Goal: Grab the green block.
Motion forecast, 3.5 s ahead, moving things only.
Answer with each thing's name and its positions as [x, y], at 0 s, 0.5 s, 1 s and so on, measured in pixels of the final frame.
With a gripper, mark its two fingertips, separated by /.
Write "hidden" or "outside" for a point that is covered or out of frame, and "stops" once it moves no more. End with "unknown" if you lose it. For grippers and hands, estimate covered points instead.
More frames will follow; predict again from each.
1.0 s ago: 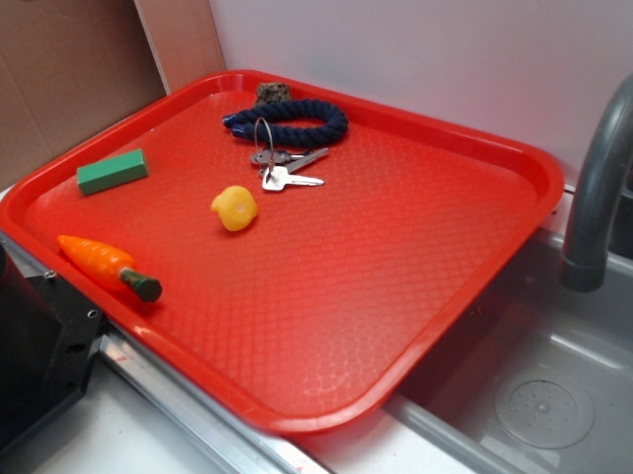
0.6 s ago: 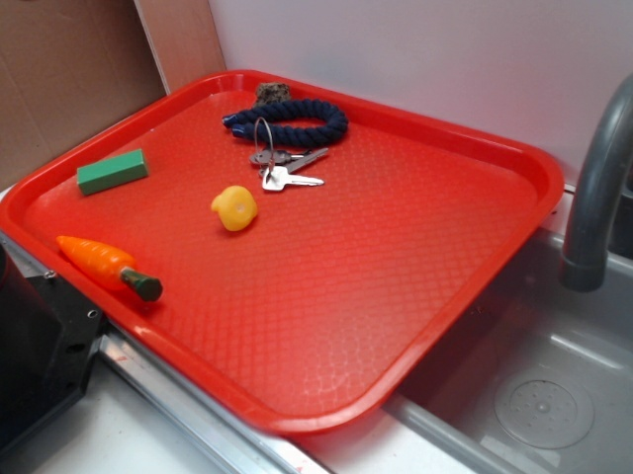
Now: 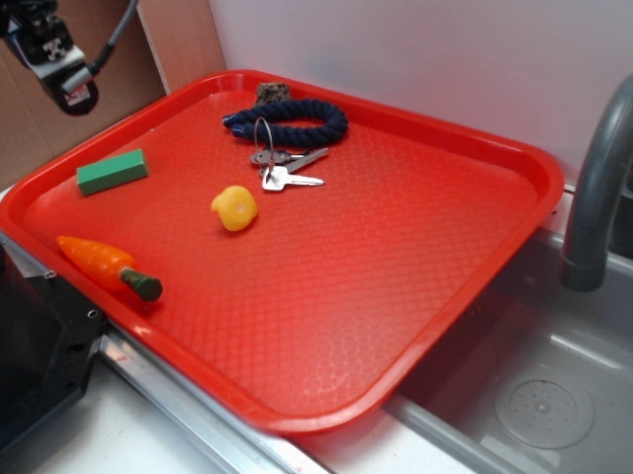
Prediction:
green block: [113, 172] [113, 172] [113, 173] [113, 174] [113, 181] [113, 146] [112, 82] [112, 31]
robot's right gripper: [48, 66]/[85, 99] [72, 128]/[94, 162] [106, 149]/[123, 183] [130, 166]/[145, 199] [143, 179]/[158, 210] [136, 183]/[151, 206] [103, 132]/[145, 145] [133, 7]/[191, 11]

